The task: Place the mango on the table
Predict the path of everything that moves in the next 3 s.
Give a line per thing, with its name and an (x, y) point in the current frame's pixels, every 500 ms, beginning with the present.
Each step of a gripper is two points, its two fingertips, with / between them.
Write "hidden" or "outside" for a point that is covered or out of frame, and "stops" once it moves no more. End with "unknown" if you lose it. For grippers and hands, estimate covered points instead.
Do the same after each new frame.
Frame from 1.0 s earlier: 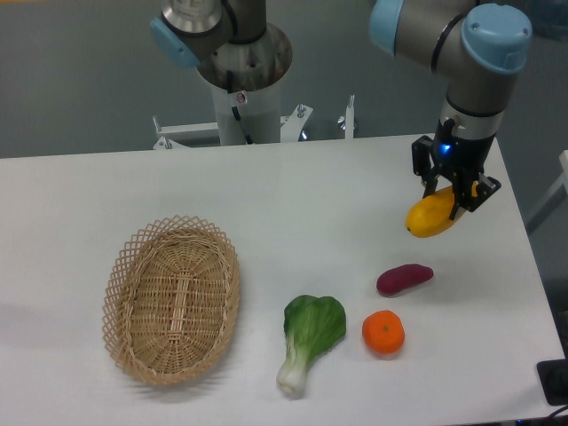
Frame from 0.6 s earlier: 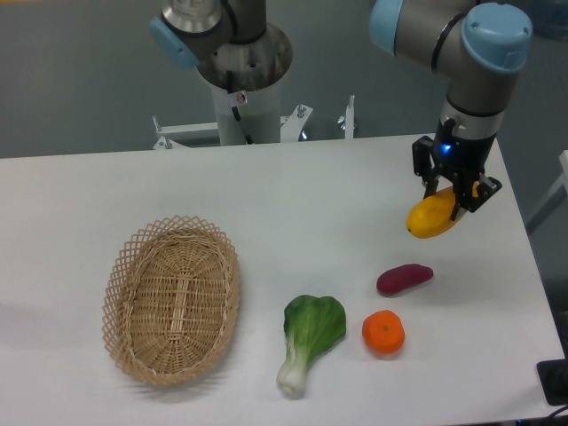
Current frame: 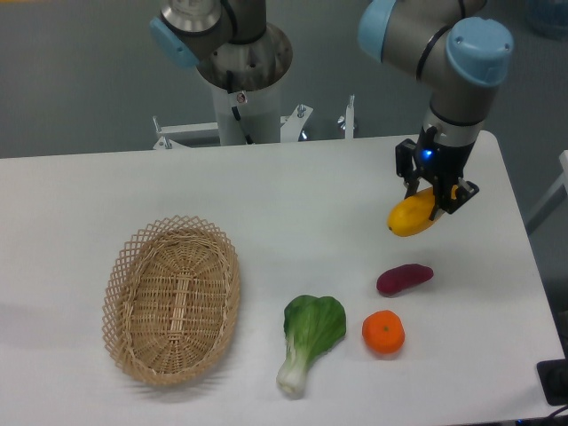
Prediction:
yellow mango: (416, 212) (373, 221) (323, 235) (306, 246) (297, 258) stops
gripper: (430, 213)/(411, 199) (389, 221)/(371, 207) (337, 236)/(322, 222) (321, 244)/(305, 226) (333, 256)/(302, 222) (350, 261)/(312, 231) (436, 243)/(385, 220)

